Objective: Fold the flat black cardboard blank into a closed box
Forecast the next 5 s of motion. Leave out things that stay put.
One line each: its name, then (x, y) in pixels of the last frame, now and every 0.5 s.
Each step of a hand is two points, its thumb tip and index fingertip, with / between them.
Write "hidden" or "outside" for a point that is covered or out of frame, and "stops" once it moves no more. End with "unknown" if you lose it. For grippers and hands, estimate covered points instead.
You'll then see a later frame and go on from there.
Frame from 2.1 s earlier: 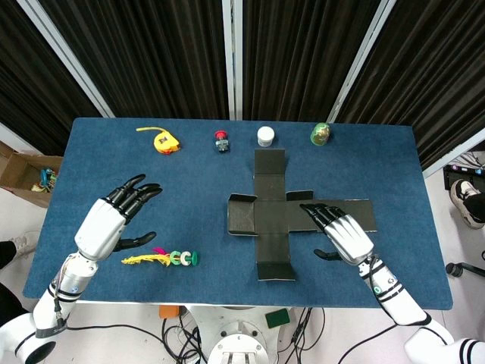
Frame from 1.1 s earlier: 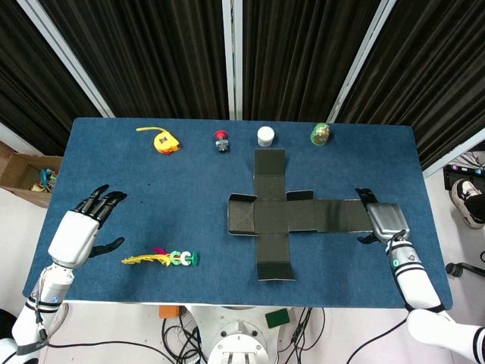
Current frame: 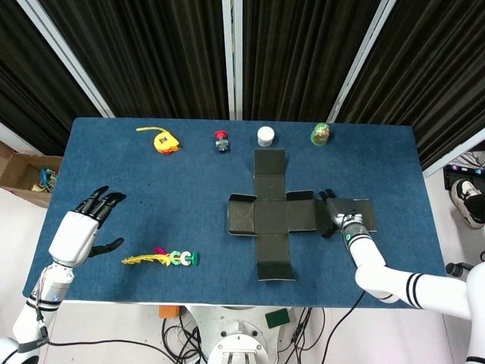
black cardboard box blank: (288, 214) (288, 214) (279, 211) (260, 206) (249, 206) (248, 207) (248, 207) (252, 207) (257, 209) (261, 213) (263, 213)
left robot hand: (124, 239)/(126, 196) (123, 239)/(124, 196) (126, 229)/(130, 188) (144, 215)/(152, 172) (165, 209)/(174, 164) (177, 209)/(187, 166) (188, 213)/(199, 170) (203, 221)/(214, 174) (215, 230)/(226, 182) (223, 239)/(234, 190) (228, 238)/(235, 190)
right robot hand: (322, 236)/(320, 193) (318, 235)/(318, 193) (310, 228)/(308, 189) (291, 222)/(288, 183) (280, 221)/(277, 182) (279, 223)/(276, 183) (279, 222)/(276, 183) (282, 220)/(275, 180) (283, 217)/(271, 178) (278, 215)/(263, 180) (270, 216)/(257, 185)

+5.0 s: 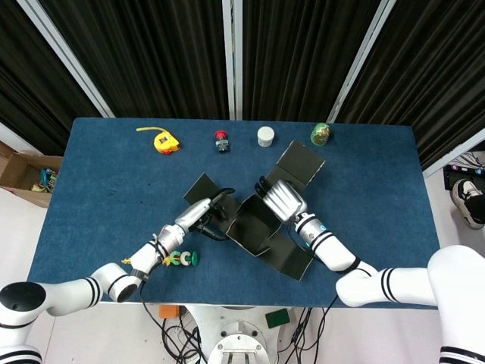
black cardboard box blank: (263, 213) (258, 210) (252, 207) (248, 206) (246, 206) (245, 207) (240, 202) (231, 189) (214, 168) (214, 170) (215, 175)
left robot hand: (228, 238)/(235, 190) (232, 240)/(239, 194) (234, 241)/(241, 198) (235, 239)/(238, 199) (233, 236)/(235, 201) (232, 233)/(233, 200) (225, 227)/(222, 195) (211, 212)/(206, 183) (187, 190)/(185, 167) (194, 193)/(193, 169) (201, 200)/(201, 173)
right robot hand: (269, 216)/(256, 185) (262, 217)/(247, 189) (255, 217)/(237, 191) (253, 215)/(233, 188) (252, 212)/(229, 186) (256, 214)/(230, 186) (271, 210)/(244, 173) (299, 196)/(286, 149) (325, 193)/(333, 144) (268, 200)/(263, 157) (251, 191)/(242, 149)

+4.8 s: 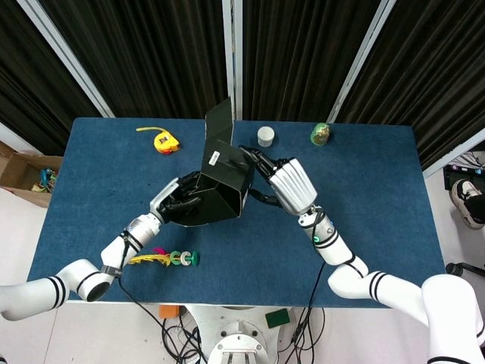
black cardboard box blank: (215, 176) (215, 173) (208, 171) (216, 176) (221, 182) (227, 191) (230, 192) stops
left robot hand: (201, 199)/(201, 173) (202, 202)/(200, 173) (203, 204)/(197, 179) (206, 205)/(204, 174) (211, 214)/(208, 180) (218, 225)/(219, 190) (221, 226)/(222, 190) stops
right robot hand: (249, 190)/(241, 150) (253, 192)/(245, 148) (246, 195)/(230, 151) (247, 196)/(229, 157) (247, 210)/(235, 192) (248, 221)/(238, 208) (247, 226)/(236, 214) (246, 229)/(233, 216) (247, 231)/(235, 218) stops

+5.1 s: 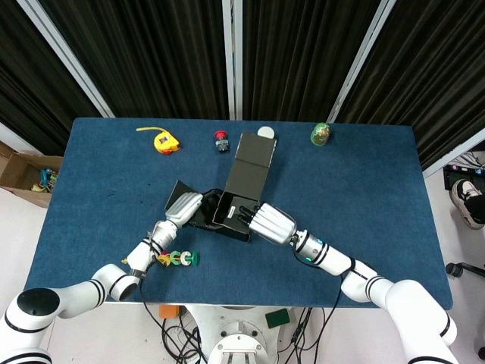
black cardboard box blank: (233, 192) (235, 190) (241, 190) (242, 189) (242, 188) (239, 188) (233, 187) (233, 187) (233, 187) (234, 183) (235, 163)
left robot hand: (222, 227)/(224, 191) (224, 225)/(226, 190) (223, 224)/(221, 196) (222, 224)/(220, 199) (218, 221)/(216, 197) (213, 215)/(211, 187) (202, 209)/(199, 173) (189, 205)/(183, 165) (185, 205)/(179, 164) (182, 204)/(176, 164) (178, 211)/(173, 177)
right robot hand: (249, 231)/(238, 217) (249, 231)/(242, 218) (250, 232)/(244, 220) (251, 232)/(244, 219) (252, 231)/(245, 218) (255, 230)/(246, 216) (262, 224)/(237, 206) (279, 224)/(258, 185) (274, 229)/(281, 184) (253, 224)/(263, 182) (242, 206)/(262, 172)

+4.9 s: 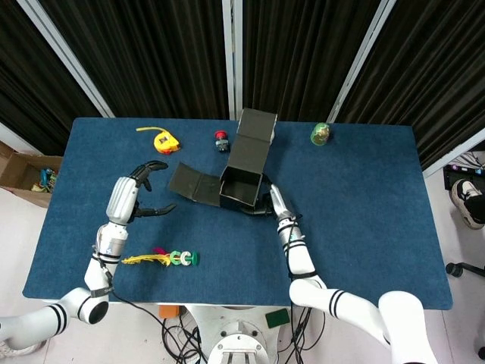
black cardboard box blank: (235, 165) (236, 152) (242, 170) (242, 179) (241, 183) (241, 186) (243, 189) stops
left robot hand: (176, 205)/(168, 166) (189, 236)/(190, 218) (187, 208)/(182, 187) (206, 210)/(209, 189) (217, 213)/(224, 193) (222, 217)/(229, 200) (225, 221)/(234, 209) (227, 225)/(237, 216) (226, 230)/(237, 221) stops
right robot hand: (241, 209)/(261, 175) (244, 194)/(266, 161) (258, 212)/(276, 177) (252, 223)/(267, 186) (247, 229)/(260, 191) (247, 231)/(258, 193) (250, 234)/(260, 195) (252, 236)/(260, 196) stops

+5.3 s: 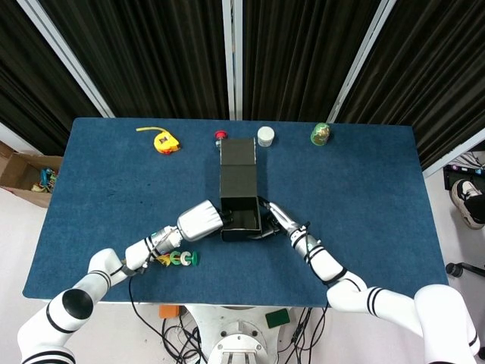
black cardboard box blank: (239, 190) (242, 179) (246, 173) (249, 180) (253, 185) (249, 189) (249, 189) (249, 189) (250, 187) (253, 185) (254, 184)
left robot hand: (223, 228)/(233, 220) (208, 222)/(225, 205) (198, 217)/(212, 193) (201, 219)/(208, 182) (208, 222)/(208, 180) (208, 227)/(211, 184) (217, 234)/(224, 188) (227, 236)/(230, 193) (232, 235)/(233, 194) stops
right robot hand: (249, 237)/(256, 197) (248, 227)/(259, 188) (253, 223)/(263, 180) (257, 230)/(267, 186) (261, 236)/(270, 191) (267, 242)/(271, 192) (287, 246)/(288, 187) (290, 242)/(292, 181) (297, 237)/(304, 180) (289, 209)/(300, 166) (275, 187)/(288, 153)

